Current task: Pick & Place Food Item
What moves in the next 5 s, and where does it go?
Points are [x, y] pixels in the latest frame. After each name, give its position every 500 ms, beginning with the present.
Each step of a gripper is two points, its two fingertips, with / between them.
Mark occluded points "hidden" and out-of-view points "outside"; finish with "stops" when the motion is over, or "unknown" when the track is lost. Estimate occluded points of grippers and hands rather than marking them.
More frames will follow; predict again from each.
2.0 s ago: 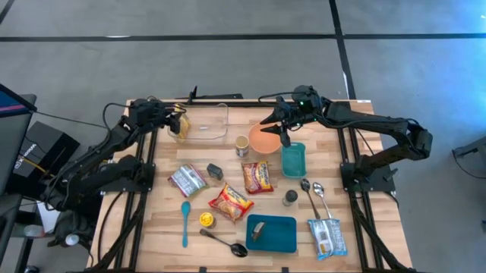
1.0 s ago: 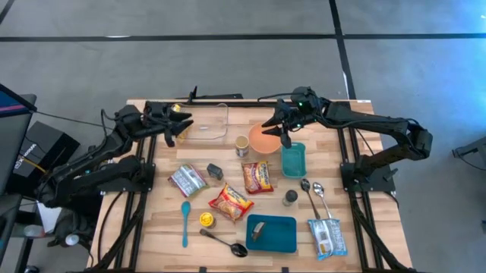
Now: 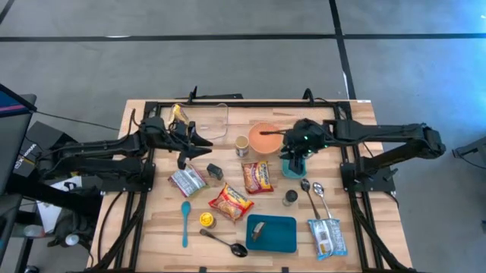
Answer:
robot's left gripper: [213, 145]/[212, 151] [215, 152]/[213, 158] stops
robot's right gripper: [280, 158]/[281, 153] [290, 173]/[291, 167] [297, 184]/[299, 177] [298, 191]/[300, 185] [295, 191]/[299, 182] [291, 197]/[297, 184] [289, 203]/[295, 190] [287, 200]/[294, 187] [288, 200]/[295, 187] [289, 202]/[296, 189] [291, 201]/[295, 192]

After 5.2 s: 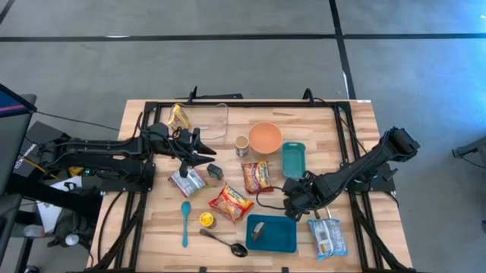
spice jar with black lid: hidden hidden hidden hidden hidden [289, 162] [293, 151] stops
robot's right gripper: [291, 201]/[295, 192] [291, 201]/[295, 192] [291, 201]/[295, 192] [287, 195]/[291, 185] [285, 180]/[288, 170] [289, 156]/[294, 147] [294, 149]/[299, 141] [295, 147]/[300, 140] [295, 150]/[300, 143] stops

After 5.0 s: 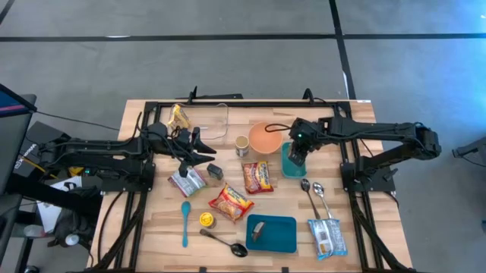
spice jar with black lid: [293, 149] [286, 171] [280, 196] [276, 218] [273, 223] hidden hidden hidden hidden [267, 223] [267, 223]
robot's right gripper: [293, 153]/[298, 145] [288, 171]/[290, 162] [287, 203]/[288, 193] [280, 221]/[280, 209] [275, 228]/[275, 217] [269, 230]/[269, 219] [268, 228]/[268, 215] [266, 226]/[267, 213] [268, 228]/[269, 215] [270, 227]/[270, 213] [279, 217]/[281, 203]

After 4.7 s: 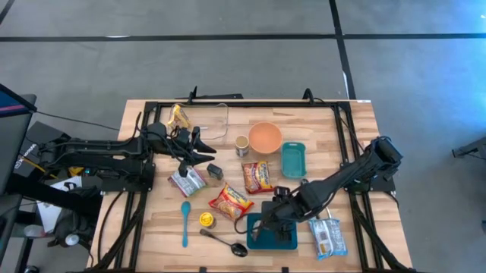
robot's right gripper: [272, 227]/[272, 212] [287, 205]/[291, 192] [301, 192]/[307, 180] [310, 187]/[313, 181] [307, 190]/[310, 186] [313, 189]/[316, 186] [310, 192]/[313, 189] [308, 193]/[311, 190] [308, 196]/[311, 193] stops

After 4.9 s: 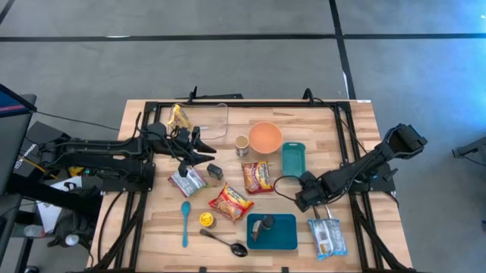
dark metal spoon: [310, 197] [311, 197] [310, 198] [309, 199] [307, 188] [306, 174] [306, 157] [303, 153] [297, 156] [295, 158] [294, 158]
robot's right gripper: [308, 197]/[311, 195] [310, 196]/[310, 196] [305, 198]/[305, 198] [306, 199]/[306, 198] [306, 190]/[306, 190] [303, 167]/[304, 167] [304, 153]/[305, 153] [301, 150]/[301, 150] [295, 155]/[295, 155] stops

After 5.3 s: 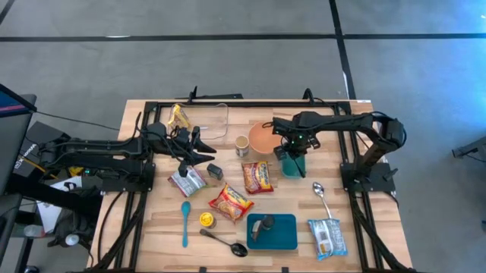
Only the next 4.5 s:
robot's left gripper: [217, 152]/[215, 157] [217, 152]/[215, 157] [217, 152]/[215, 157] [217, 152]/[215, 157] [217, 152]/[215, 157] [217, 152]/[215, 157] [217, 152]/[215, 157] [217, 152]/[215, 157] [217, 152]/[215, 157] [215, 165]/[214, 170]
robot's right gripper: [293, 158]/[294, 158] [294, 160]/[294, 160] [292, 161]/[292, 160] [290, 163]/[293, 162] [290, 163]/[293, 162] [290, 163]/[293, 162] [288, 161]/[291, 160] [291, 151]/[293, 150] [295, 145]/[297, 142] [290, 150]/[292, 147]

